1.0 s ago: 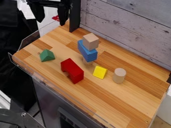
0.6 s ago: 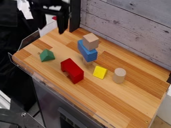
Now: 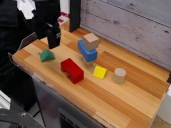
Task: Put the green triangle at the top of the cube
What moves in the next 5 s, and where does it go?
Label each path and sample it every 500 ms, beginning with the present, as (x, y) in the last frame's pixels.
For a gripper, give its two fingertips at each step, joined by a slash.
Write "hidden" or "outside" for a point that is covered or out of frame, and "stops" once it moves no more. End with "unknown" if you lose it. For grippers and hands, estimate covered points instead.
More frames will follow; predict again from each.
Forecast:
green triangular block: (47, 56) (47, 56) (47, 56) (47, 56) (47, 56) (48, 44) (49, 33) (59, 24) (74, 24) (86, 29) (89, 29)
black robot gripper: (42, 38)/(54, 47) (42, 48)/(49, 60) (45, 47)/(51, 59) (46, 45)/(53, 56) (43, 49)/(49, 60) (44, 40)/(50, 49) (45, 31)/(51, 38) (54, 22)/(61, 29) (69, 23)/(77, 30) (80, 28)/(88, 35) (84, 28)/(92, 36)

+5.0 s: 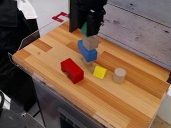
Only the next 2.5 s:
green triangular block: (89, 29) (92, 31) (93, 33) (93, 32) (91, 33) (91, 34)
black robot gripper: (84, 28)/(92, 36) (87, 31)/(96, 38) (88, 32)/(97, 39) (87, 31)/(96, 38) (85, 31)/(95, 39) (83, 29)/(96, 38)

